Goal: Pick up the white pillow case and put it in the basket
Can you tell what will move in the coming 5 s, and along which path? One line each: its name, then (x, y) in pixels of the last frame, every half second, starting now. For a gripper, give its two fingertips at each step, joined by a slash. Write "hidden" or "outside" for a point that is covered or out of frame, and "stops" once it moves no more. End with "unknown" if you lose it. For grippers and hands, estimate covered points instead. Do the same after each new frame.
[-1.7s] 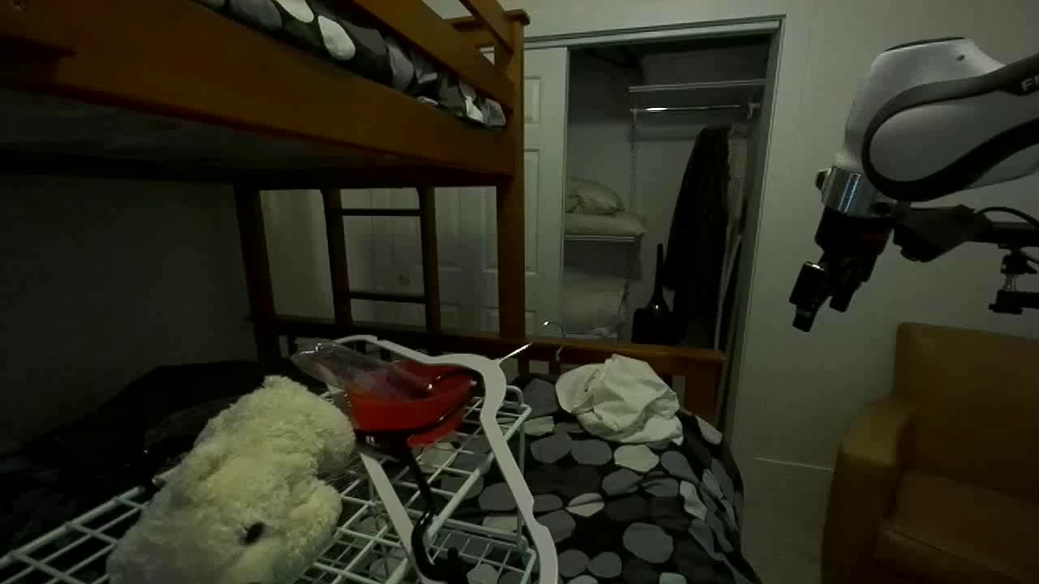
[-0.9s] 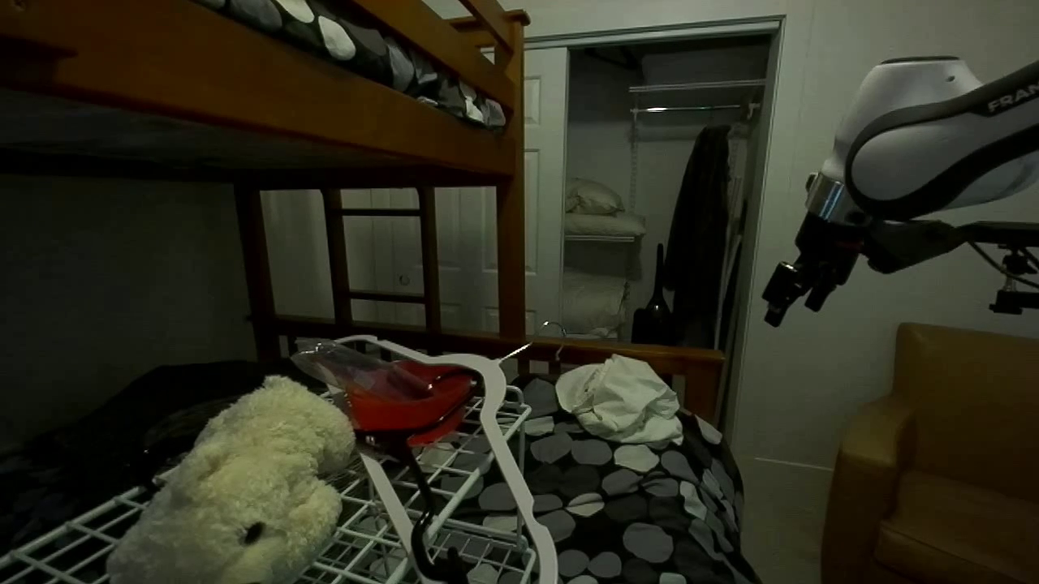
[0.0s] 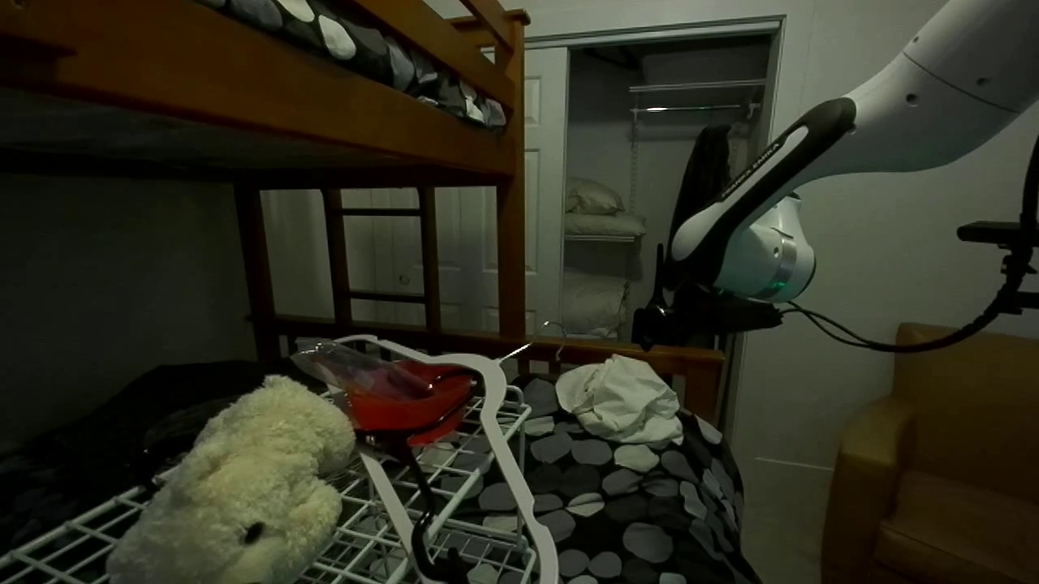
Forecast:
white pillow case: (620, 401) (620, 401) (620, 401) (620, 401) (620, 401) (620, 401) (620, 401) (622, 401) (627, 402) (623, 402) (590, 391)
gripper: (677, 345)/(644, 350) (685, 354)/(653, 361) (674, 375)/(646, 388) (641, 379)/(617, 391) (629, 376)/(605, 389) (600, 369)/(577, 384) (628, 367)/(604, 386) (632, 399)/(604, 414) (640, 409)/(621, 415) (624, 411)/(621, 411) (579, 382)/(576, 382)

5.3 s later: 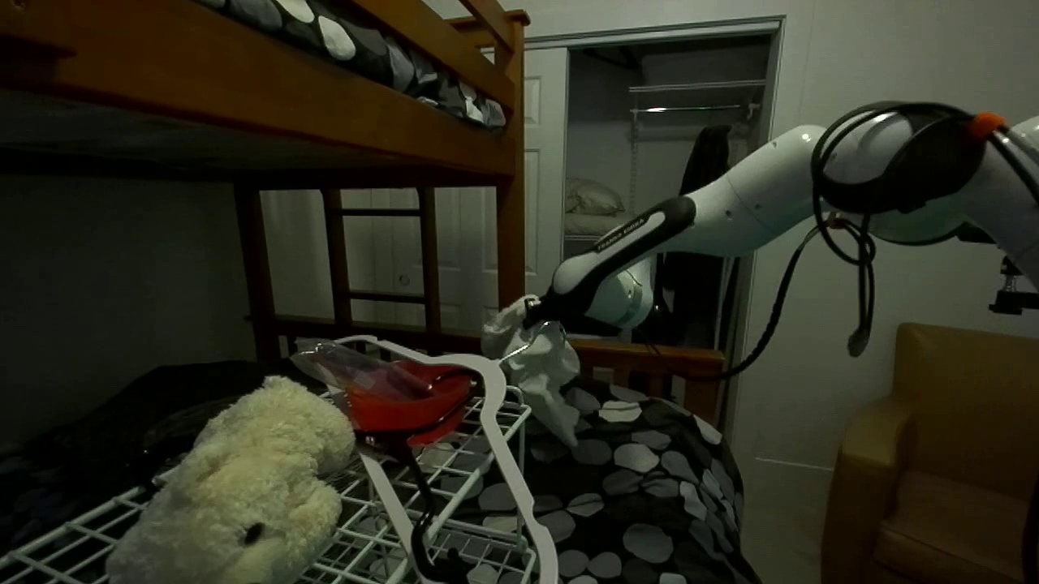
white pillow case: (537, 362) (476, 327) (384, 304) (356, 281) (326, 286) (299, 313) hidden hidden hidden hidden hidden
gripper: (529, 328)/(526, 328) (480, 278)/(477, 277) (395, 248)/(393, 246) (365, 208)/(363, 205) (340, 214)/(338, 211) (307, 253)/(305, 250) (298, 280)/(287, 265) (355, 280)/(331, 255) (390, 271)/(364, 250) (460, 250)/(428, 233) (471, 239)/(437, 223)

